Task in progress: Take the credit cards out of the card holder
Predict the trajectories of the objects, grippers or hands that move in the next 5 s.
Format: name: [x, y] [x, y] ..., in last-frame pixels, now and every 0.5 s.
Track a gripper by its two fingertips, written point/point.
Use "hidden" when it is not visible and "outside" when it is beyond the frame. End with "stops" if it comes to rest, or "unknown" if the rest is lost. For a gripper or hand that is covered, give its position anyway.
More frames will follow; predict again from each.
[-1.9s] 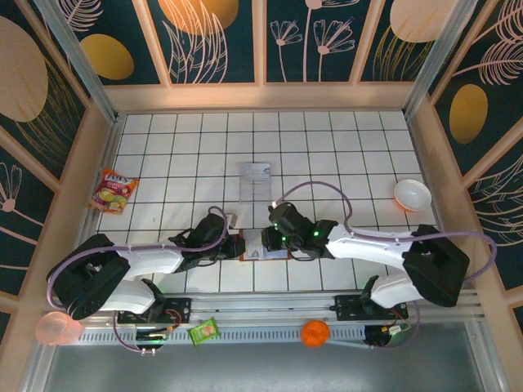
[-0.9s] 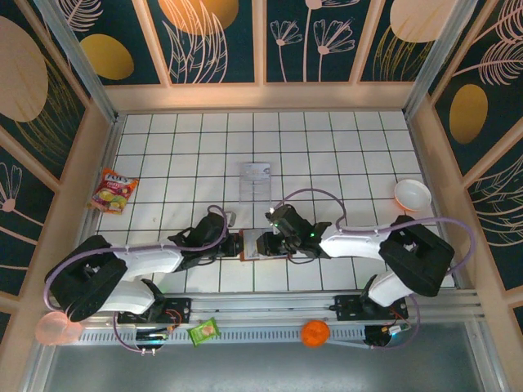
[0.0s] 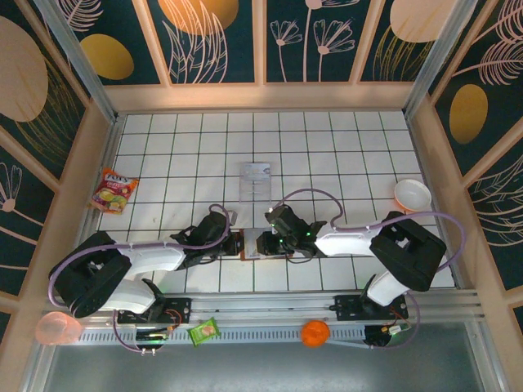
brown card holder: [265, 244] [266, 243] [269, 243] [271, 243] [275, 242] [275, 241] [277, 242] [277, 242] [273, 240] stops
white credit card: [254, 243] [256, 243] [258, 243] [261, 244] [265, 242] [266, 242] [268, 242] [273, 241] [278, 239] stops
robot's left gripper: [246, 239]/[246, 239] [246, 239]/[246, 239] [246, 239]/[246, 239] [249, 235]/[250, 235] [257, 242]/[261, 243] [257, 241]/[260, 242] [258, 241]/[260, 241] [259, 241]/[260, 241] [254, 236]/[255, 236] stops
robot's right gripper: [255, 244]/[260, 243] [259, 242]/[264, 241] [264, 241]/[270, 241] [267, 233]/[274, 233] [272, 233]/[277, 232] [271, 236]/[276, 236] [271, 240]/[274, 240] [277, 239]/[277, 239] [288, 234]/[288, 234] [278, 237]/[281, 237] [274, 234]/[278, 234]

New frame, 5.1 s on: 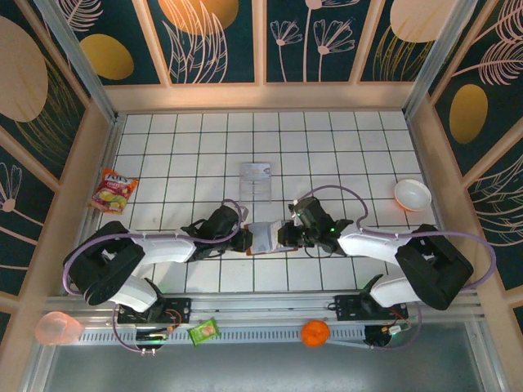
brown card holder: [271, 238] [268, 237] [267, 237] [267, 237] [267, 237] [267, 237] [267, 237] [267, 237] [267, 237] [265, 238] [261, 239]
white credit card: [278, 236] [269, 199] [262, 174] [260, 167] [257, 170] stops
robot's left gripper: [252, 235]/[254, 236] [246, 235]/[253, 236] [234, 232]/[257, 233] [229, 237]/[253, 238] [229, 238]/[253, 237] [229, 238]/[253, 237] [229, 237]/[253, 237] [225, 225]/[249, 223] [210, 212]/[233, 209] [205, 222]/[228, 218] [206, 223]/[229, 219]
robot's right gripper: [276, 234]/[277, 234] [274, 204]/[274, 204] [257, 164]/[257, 164] [254, 152]/[254, 152] [254, 161]/[254, 160] [256, 164]/[256, 164] [251, 157]/[252, 150] [252, 151]/[258, 145] [244, 220]/[251, 215] [243, 240]/[250, 234] [246, 241]/[248, 240]

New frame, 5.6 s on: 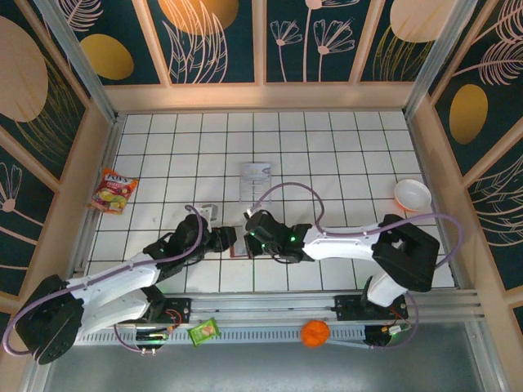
robot's left gripper: [228, 229]/[237, 228] [237, 239]/[240, 239] [241, 238]/[241, 238] [240, 239]/[241, 239] [240, 239]/[242, 238] [240, 241]/[242, 241] [240, 240]/[242, 240] [236, 236]/[240, 236] stops
robot's right gripper: [244, 236]/[244, 236] [247, 236]/[247, 236] [250, 239]/[250, 239] [268, 235]/[278, 235] [256, 240]/[259, 240] [254, 242]/[261, 240] [245, 240]/[251, 239] stops

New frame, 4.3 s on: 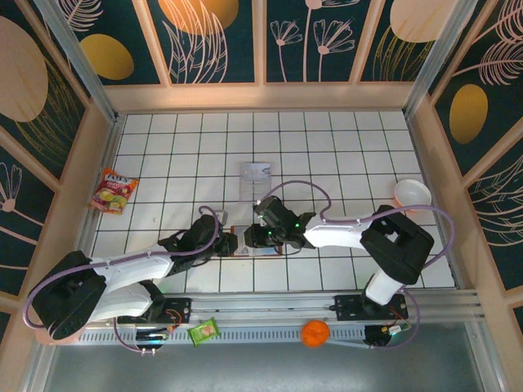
brown card holder: [257, 241] [257, 241] [258, 240] [258, 240] [258, 240] [261, 239] [265, 238] [267, 238] stops
white credit card: [245, 241] [245, 241] [247, 240] [247, 240] [247, 240] [249, 240] [253, 239] [256, 239] stops
robot's left gripper: [234, 237]/[238, 237] [234, 238]/[238, 238] [234, 238]/[238, 238] [234, 238]/[238, 238] [234, 238]/[238, 238] [234, 238]/[238, 238] [235, 238]/[241, 238] [247, 235]/[253, 236] stops
robot's right gripper: [243, 237]/[248, 236] [244, 240]/[249, 239] [247, 236]/[253, 235] [243, 236]/[248, 235] [245, 238]/[249, 237] [247, 239]/[253, 238] [250, 237]/[259, 236] [260, 234]/[268, 233] [262, 235]/[265, 235] [262, 238]/[265, 238] [262, 240]/[263, 240]

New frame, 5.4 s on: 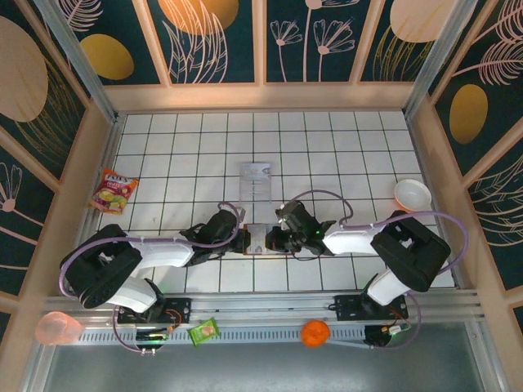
white credit card: [259, 239] [262, 240] [264, 240] [267, 238] [267, 220] [262, 190] [258, 170] stops
robot's left gripper: [251, 235]/[251, 235] [252, 236]/[252, 236] [252, 236]/[252, 236] [253, 236]/[253, 236] [250, 235]/[251, 235] [235, 231]/[258, 233] [229, 237]/[252, 238] [224, 236]/[248, 236] [225, 236]/[249, 235] [225, 236]/[250, 235] [224, 229]/[249, 227]
robot's right gripper: [263, 240]/[263, 240] [268, 242]/[269, 242] [268, 241]/[272, 241] [268, 239]/[268, 239] [285, 228]/[285, 228] [266, 177]/[267, 177] [256, 157]/[256, 157] [258, 160]/[258, 160] [260, 159]/[260, 159] [259, 164]/[259, 163] [247, 147]/[250, 139]

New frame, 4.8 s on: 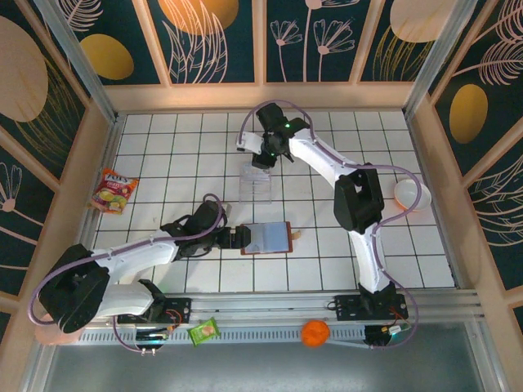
brown card holder: [266, 238] [266, 238] [266, 238] [265, 239] [263, 239] [257, 241] stops
robot's left gripper: [225, 233]/[250, 232] [217, 223]/[241, 219] [202, 213]/[226, 208] [200, 217]/[225, 212] [204, 221]/[225, 217] [230, 231]/[232, 231] [236, 240]/[236, 240] stops
robot's right gripper: [252, 158]/[254, 151] [249, 152]/[257, 145] [239, 233]/[246, 227] [241, 241]/[249, 235] [243, 240]/[244, 240] [239, 237]/[239, 237] [239, 238]/[239, 238] [253, 237]/[260, 236] [254, 230]/[260, 228] [262, 241]/[264, 241] [251, 233]/[256, 232]

